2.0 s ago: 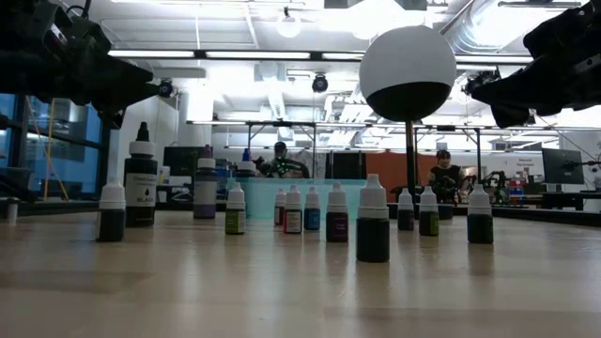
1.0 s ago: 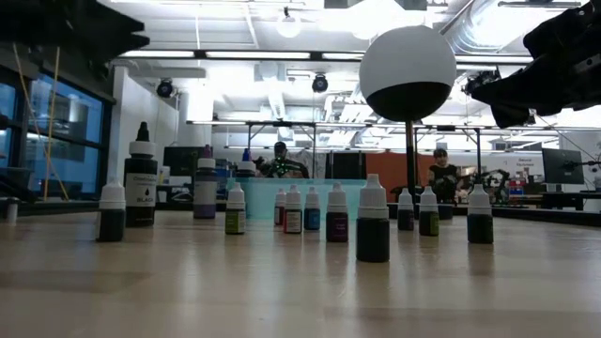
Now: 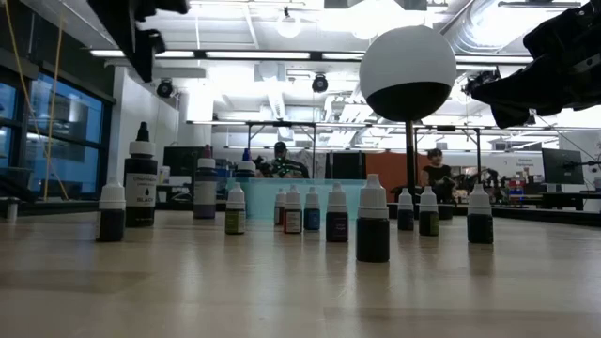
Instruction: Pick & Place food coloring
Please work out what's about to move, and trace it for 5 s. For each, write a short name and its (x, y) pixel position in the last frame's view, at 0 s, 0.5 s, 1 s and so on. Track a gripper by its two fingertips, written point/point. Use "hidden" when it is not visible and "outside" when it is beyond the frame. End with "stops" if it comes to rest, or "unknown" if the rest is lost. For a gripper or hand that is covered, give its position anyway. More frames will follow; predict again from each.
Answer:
large black food coloring bottle: (141, 178) (141, 178) (141, 178) (141, 178) (141, 178) (142, 178) (143, 178) (155, 164) (184, 85) (214, 72) (229, 109)
robot's left gripper: (153, 80)/(134, 56) (162, 103)/(134, 85) (164, 133)/(131, 122) (164, 152)/(134, 145) (163, 159)/(137, 154) (155, 164)/(137, 160) (156, 164)/(141, 161) (166, 148)/(153, 145) (194, 71)/(186, 64) (220, 52)/(219, 50) (232, 98)/(233, 95)

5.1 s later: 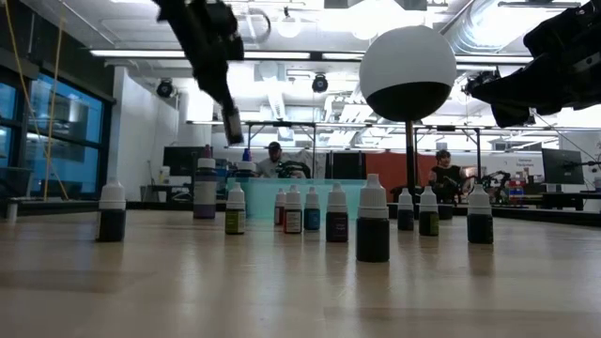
large black food coloring bottle: (231, 118) (238, 151) (244, 151) (243, 168) hidden hidden hidden hidden hidden hidden hidden
robot's left gripper: (232, 112)/(233, 110) (242, 138)/(241, 137) (247, 135)/(244, 135) (247, 153)/(243, 153) (252, 162)/(247, 162) (247, 167)/(243, 168) (248, 167)/(244, 167) (249, 166)/(244, 167) (252, 161)/(247, 163) (242, 131)/(241, 130) (204, 103)/(197, 93)

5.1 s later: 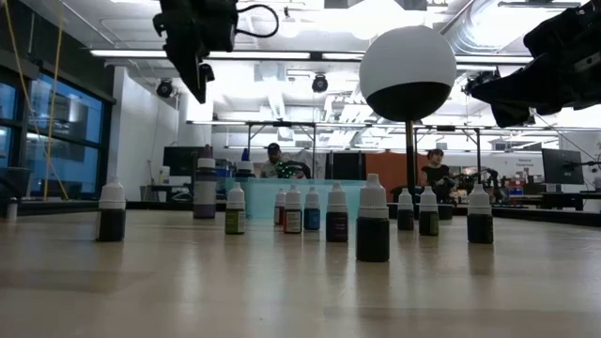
large purple food coloring bottle: (206, 184) (206, 184) (206, 184) (206, 184) (206, 184) (206, 184) (206, 184) (206, 184) (204, 171) (229, 124) (240, 128)
robot's left gripper: (205, 103)/(198, 93) (210, 121)/(205, 115) (215, 135)/(212, 131) (214, 159)/(211, 155) (212, 167)/(210, 164) (212, 167)/(211, 165) (212, 167)/(211, 165) (211, 166)/(210, 165) (211, 152)/(210, 151) (232, 105)/(233, 106) (241, 112)/(242, 113)

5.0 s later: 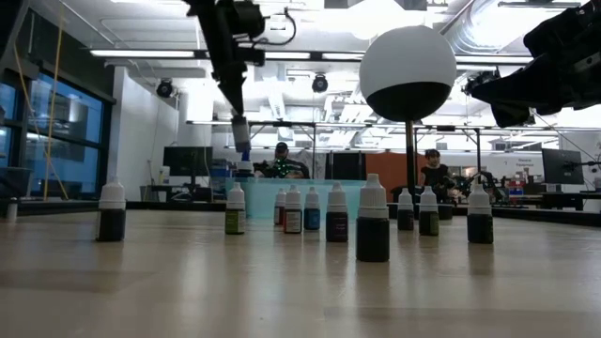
large purple food coloring bottle: (240, 128) (244, 153) (246, 163) hidden hidden hidden hidden hidden hidden hidden hidden
robot's left gripper: (241, 112)/(242, 113) (249, 137)/(249, 137) (248, 153)/(248, 153) (247, 166)/(247, 166) (248, 167)/(248, 167) (247, 167)/(247, 167) (263, 123)/(265, 120) (259, 66)/(259, 54) (216, 24)/(214, 8) (146, 60)/(142, 37) (124, 88)/(107, 66)

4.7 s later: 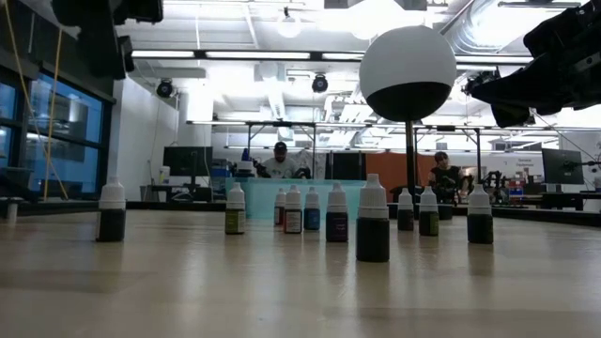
robot's left gripper: (125, 78)/(117, 56) (115, 109)/(91, 90) (122, 158)/(94, 145) (147, 177)/(112, 163) (135, 199)/(96, 190) (135, 206)/(97, 196) (141, 211)/(105, 205) (135, 209)/(95, 207) (134, 208)/(101, 208) (132, 207)/(109, 207) (131, 208)/(109, 207)

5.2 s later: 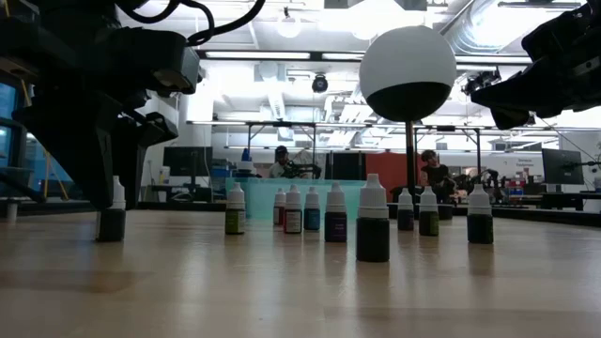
small dark bottle with white cap: (111, 210) (113, 210) (140, 194) (208, 136) (247, 105) (286, 74) (287, 124) (296, 160) (314, 175) hidden hidden
robot's left gripper: (132, 208)/(109, 207) (121, 207)/(112, 207) (154, 191)/(147, 190) (233, 110)/(232, 106) (286, 56)/(288, 51) (290, 77)/(291, 74) (283, 126)/(284, 125) (294, 167)/(296, 167) (316, 168)/(319, 168) (309, 188)/(311, 189) (308, 197)/(311, 197)

